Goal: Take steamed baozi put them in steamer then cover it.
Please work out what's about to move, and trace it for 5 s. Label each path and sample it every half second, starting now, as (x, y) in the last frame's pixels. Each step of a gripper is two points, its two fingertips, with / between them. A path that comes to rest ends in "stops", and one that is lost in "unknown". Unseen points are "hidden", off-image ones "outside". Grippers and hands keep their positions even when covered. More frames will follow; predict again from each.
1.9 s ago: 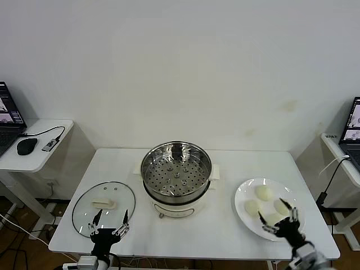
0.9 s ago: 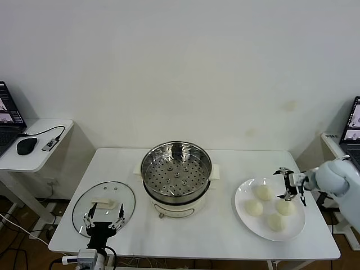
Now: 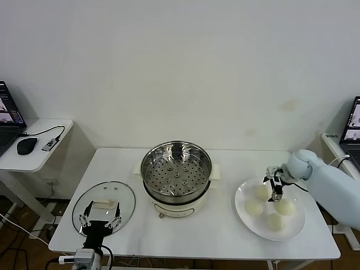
white baozi: (264, 192) (263, 192) (265, 185) (252, 161) (213, 143) (184, 146) (175, 154) (174, 157) stops
robot's left gripper: (94, 200)/(120, 202) (94, 200)/(120, 202) (93, 200)/(119, 202) (95, 203)/(121, 204) (91, 203)/(116, 202) (86, 201)/(112, 200) (86, 200)/(112, 199) (86, 200)/(113, 199) (86, 196)/(113, 196) stops
robot's right gripper: (264, 184)/(267, 202) (263, 186)/(265, 200) (264, 181)/(266, 193) (245, 147)/(248, 159) (196, 136)/(202, 148) (171, 145)/(182, 154) (169, 154)/(181, 159) (167, 152)/(185, 158) (192, 137)/(208, 152) (243, 158)/(252, 178) (255, 184)/(261, 205)

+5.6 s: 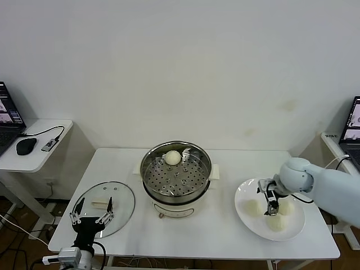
white baozi: (254, 208) (254, 208) (253, 205) (244, 173) (208, 147) (170, 161) (156, 174) stops
robot's right gripper: (258, 196)/(263, 216) (253, 199)/(257, 217) (252, 198)/(254, 210) (241, 162)/(243, 174) (198, 143)/(199, 156) (164, 159)/(165, 172) (157, 169)/(158, 181) (165, 154)/(168, 174) (216, 151)/(225, 172) (260, 180)/(269, 202) (275, 203)/(284, 226)

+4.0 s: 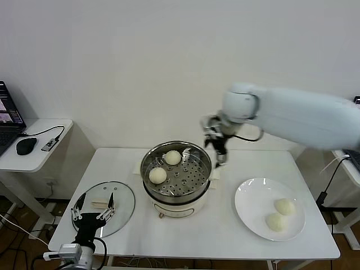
white baozi: (276, 222) (276, 222) (276, 222) (275, 219) (270, 207) (264, 195) (253, 178) (214, 154) (180, 165) (176, 177) (180, 183)
robot's left gripper: (87, 193)/(113, 193) (90, 195)/(116, 195) (90, 198)/(116, 198) (89, 198)/(115, 198) (89, 198)/(115, 198) (88, 197)/(115, 197) (86, 194)/(113, 194) (83, 194)/(110, 193) (80, 193)/(107, 191) stops
robot's right gripper: (216, 151)/(225, 172) (260, 180)/(269, 202) (275, 203)/(284, 226) (275, 210)/(282, 232) (274, 214)/(279, 231) (270, 206)/(274, 220) (248, 163)/(251, 177) (200, 149)/(207, 162) (171, 163)/(182, 173) (169, 178)/(183, 183) (172, 182)/(188, 187)

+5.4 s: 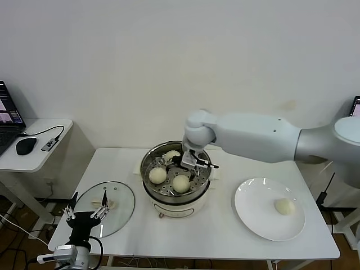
white baozi: (285, 206) (285, 206) (285, 206) (285, 206) (285, 206) (284, 204) (283, 202) (258, 166) (218, 149) (197, 153) (193, 162)
robot's left gripper: (79, 191)/(107, 190) (83, 188)/(111, 187) (87, 188)/(114, 189) (87, 192)/(114, 192) (87, 193)/(114, 193) (86, 193)/(113, 193) (85, 192)/(113, 193) (86, 191)/(113, 192) (86, 192)/(113, 192) (83, 191)/(111, 191) (82, 191)/(110, 191)
robot's right gripper: (167, 172)/(188, 181) (207, 150)/(221, 168) (259, 166)/(267, 187) (282, 185)/(287, 206) (287, 193)/(292, 213) (283, 198)/(287, 215) (282, 196)/(285, 208) (261, 160)/(264, 173) (213, 139)/(215, 152) (190, 154)/(192, 167) (190, 161)/(192, 174)

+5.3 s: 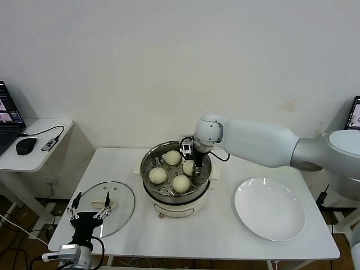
glass lid with cream handle: (103, 210) (103, 210) (103, 210) (103, 210) (103, 210) (103, 210) (103, 210) (103, 210) (103, 210) (103, 210) (105, 202)
robot's left gripper: (82, 191)/(110, 191) (83, 191)/(110, 191) (84, 191)/(111, 191) (83, 195)/(111, 196) (80, 197)/(99, 208) (95, 200)/(100, 214) (99, 192)/(101, 206) (103, 186)/(103, 199) (103, 186)/(103, 196) (102, 192)/(103, 195) (96, 190)/(96, 191)
robot's right gripper: (191, 162)/(193, 175) (192, 150)/(194, 170) (195, 142)/(189, 163) (222, 138)/(206, 155) (286, 174)/(263, 180) (333, 199)/(305, 198) (351, 213)/(320, 209) (354, 218)/(323, 213) (354, 220)/(323, 216) (353, 220)/(322, 216) (346, 216)/(316, 214)

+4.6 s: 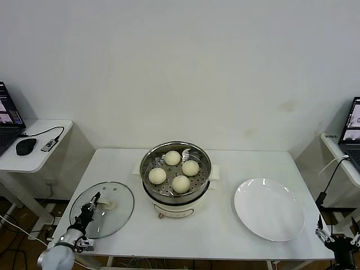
glass lid with cream handle: (102, 210) (107, 198) (111, 187) (125, 176) (158, 167) (169, 166) (176, 166) stops
robot's left gripper: (102, 193)/(102, 194) (91, 188)/(91, 189) (79, 166)/(80, 168) (122, 154)/(122, 155) (156, 146)/(156, 147) (168, 143)/(168, 145) (174, 145)/(174, 146) (175, 145)/(175, 147) stops
robot's right gripper: (352, 219)/(321, 215) (344, 214)/(314, 213) (338, 211)/(309, 211) (326, 212)/(298, 213) (317, 215)/(291, 216) (315, 217)/(288, 219) (313, 218)/(287, 220) (311, 218)/(286, 220) stops

